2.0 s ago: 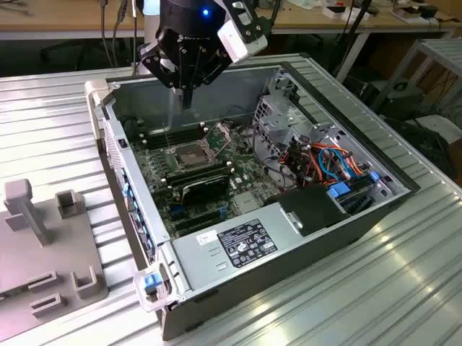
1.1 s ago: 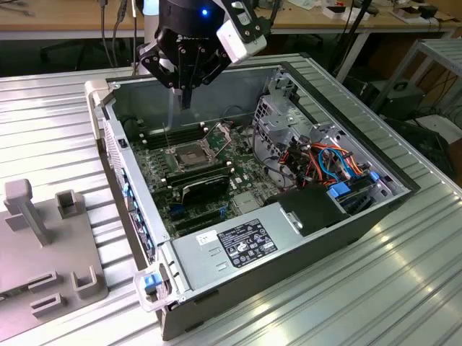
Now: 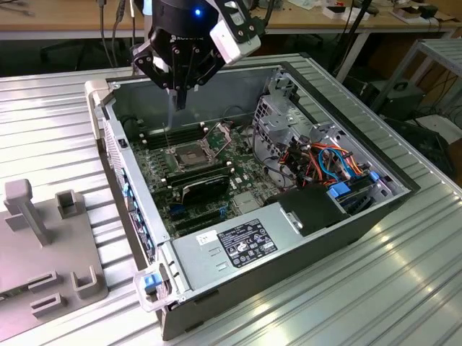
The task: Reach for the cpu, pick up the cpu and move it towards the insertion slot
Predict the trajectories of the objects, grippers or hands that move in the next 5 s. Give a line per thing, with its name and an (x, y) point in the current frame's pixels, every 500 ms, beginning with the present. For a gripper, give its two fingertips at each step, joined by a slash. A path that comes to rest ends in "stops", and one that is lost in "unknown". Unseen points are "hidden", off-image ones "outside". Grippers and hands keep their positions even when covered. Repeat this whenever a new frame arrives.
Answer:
gripper: (178, 106)/(177, 106) (176, 106)/(175, 106) (174, 106)/(173, 106) (172, 107)/(171, 107) (170, 107)/(170, 107) (168, 107)/(168, 107) (166, 108)/(166, 108) (164, 108)/(163, 108) (161, 109)/(160, 109) (157, 109)/(157, 109) (153, 110)/(153, 110)

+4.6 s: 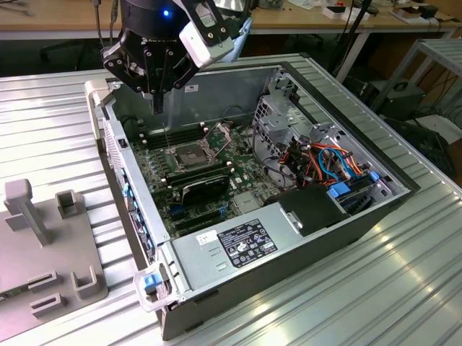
gripper: (156, 109)/(156, 109) (153, 110)/(152, 110) (150, 110)/(150, 111) (147, 111)/(146, 111) (143, 112)/(143, 112) (140, 112)/(140, 112) (137, 113)/(137, 113) (134, 113)/(134, 113) (131, 114)/(130, 114) (128, 114)/(127, 114) (125, 115)/(124, 115)

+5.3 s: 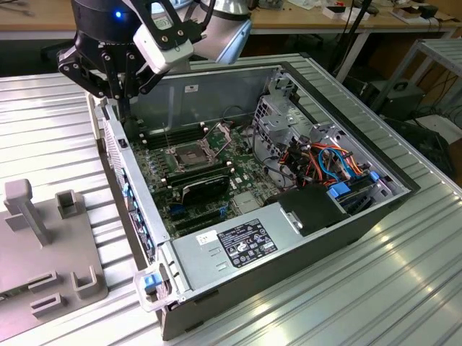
gripper: (123, 115)/(122, 115) (117, 116)/(117, 116) (115, 117)/(114, 117) (112, 117)/(111, 117) (109, 118)/(108, 118) (106, 118)/(105, 118) (103, 119)/(102, 119) (99, 119)/(99, 119) (96, 120)/(96, 120) (91, 121)/(90, 121) (86, 122)/(86, 122)

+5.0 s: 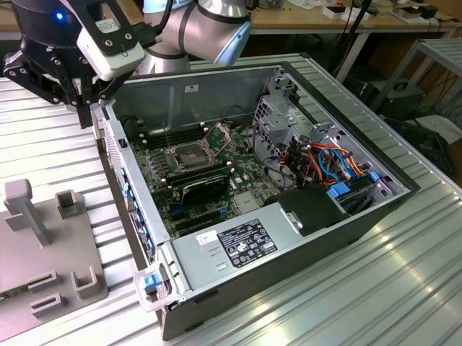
gripper: (86, 122)/(86, 122) (80, 123)/(80, 123) (75, 123)/(75, 124) (70, 124)/(69, 124) (64, 125)/(64, 125) (57, 126)/(57, 126) (52, 127)/(52, 127) (47, 128)/(47, 128) (42, 129)/(41, 129) (35, 130)/(35, 130) (28, 131)/(27, 131)

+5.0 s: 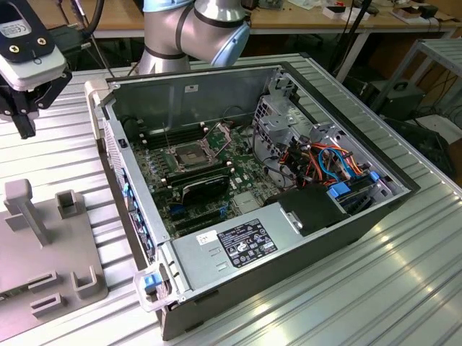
gripper: (28, 131)/(27, 131) (22, 132)/(21, 132) (15, 134)/(14, 134) (7, 135)/(7, 135) outside outside outside outside outside outside outside

